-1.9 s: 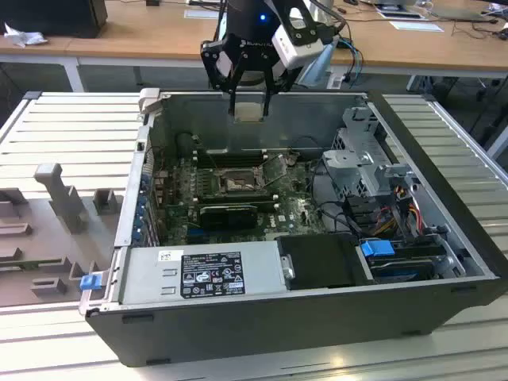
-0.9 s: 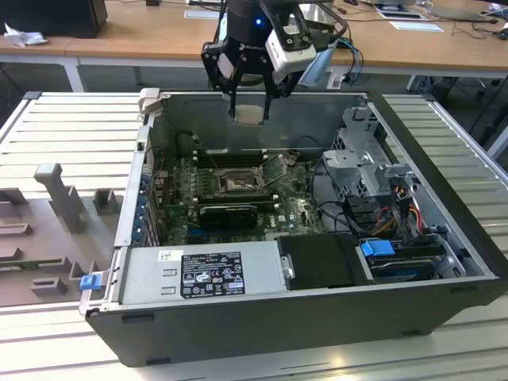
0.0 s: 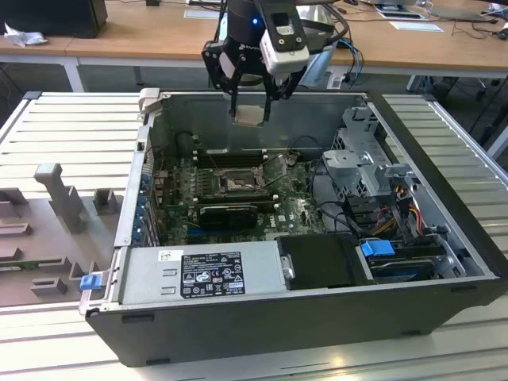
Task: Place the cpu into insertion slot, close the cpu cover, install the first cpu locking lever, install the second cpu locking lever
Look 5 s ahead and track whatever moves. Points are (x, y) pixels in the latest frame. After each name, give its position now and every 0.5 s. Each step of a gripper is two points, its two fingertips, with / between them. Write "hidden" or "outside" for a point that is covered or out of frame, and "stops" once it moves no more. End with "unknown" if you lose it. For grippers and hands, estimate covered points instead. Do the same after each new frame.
gripper: (264, 119)/(236, 115) (264, 119)/(237, 114) (265, 120)/(238, 114) (265, 121)/(240, 113) (266, 122)/(241, 113) (266, 123)/(242, 113) (266, 124)/(243, 113) (266, 125)/(245, 113) stops

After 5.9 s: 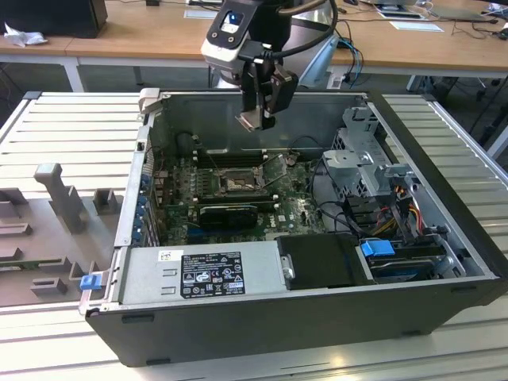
square silver CPU: (254, 119) (255, 120) (255, 120) (256, 121) (256, 121) (256, 126) (255, 132) (254, 138) (253, 144) (252, 147) (250, 153)
gripper: (265, 128)/(250, 113) (265, 129)/(251, 113) (264, 129)/(253, 114) (264, 130)/(254, 114) (263, 131)/(255, 114) (263, 132)/(256, 115) (262, 139)/(256, 122) (260, 147)/(255, 130) (258, 154)/(255, 137) (256, 157)/(253, 140) (256, 162)/(252, 144)

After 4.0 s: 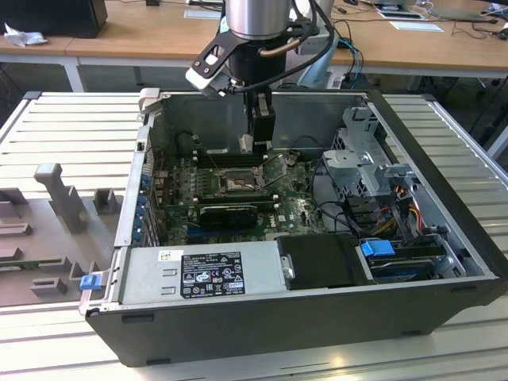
square silver CPU: (253, 144) (252, 147) (250, 153) (248, 161) (247, 162) (246, 164) (245, 165) (244, 166) (243, 167) stops
gripper: (258, 154)/(255, 137) (256, 157)/(253, 140) (256, 162)/(252, 144) (254, 170)/(251, 153) (252, 176)/(249, 159) (251, 176)/(248, 159) (250, 175)/(247, 159) (249, 176)/(246, 159) (247, 177)/(244, 160) stops

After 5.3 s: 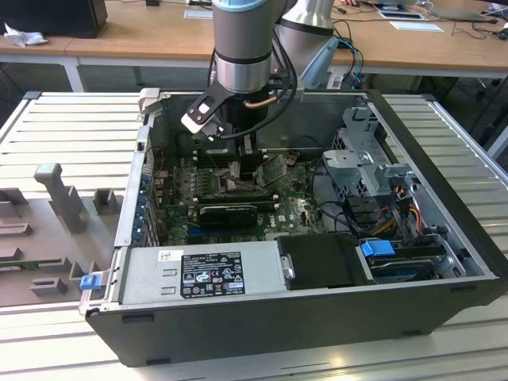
square silver CPU: (241, 169) (241, 172) (240, 174) (240, 175) (239, 177) stops
gripper: (246, 180)/(243, 164) (245, 182)/(242, 165) (244, 183)/(242, 167) (242, 186)/(240, 170) (242, 187)/(240, 171) (241, 187)/(239, 171) stops

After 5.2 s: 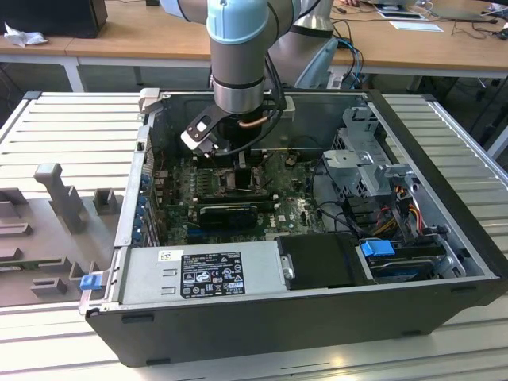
gripper: (242, 191)/(240, 173) (242, 191)/(241, 172) (242, 191)/(241, 172) (243, 190)/(241, 172) (243, 190)/(241, 172) (243, 190)/(241, 172) (243, 189)/(241, 171) (244, 186)/(241, 170) (243, 182)/(242, 177) stops

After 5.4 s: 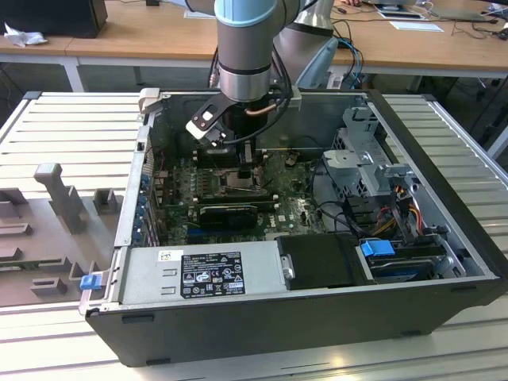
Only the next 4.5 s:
gripper: (243, 178)/(243, 177) (245, 177)/(245, 177) (245, 174)/(245, 174) (249, 172)/(249, 172) (250, 168)/(250, 167) (250, 166)/(250, 165) (251, 166)/(251, 166) (254, 166)/(254, 165) (257, 165)/(257, 165) (259, 165)/(259, 165)

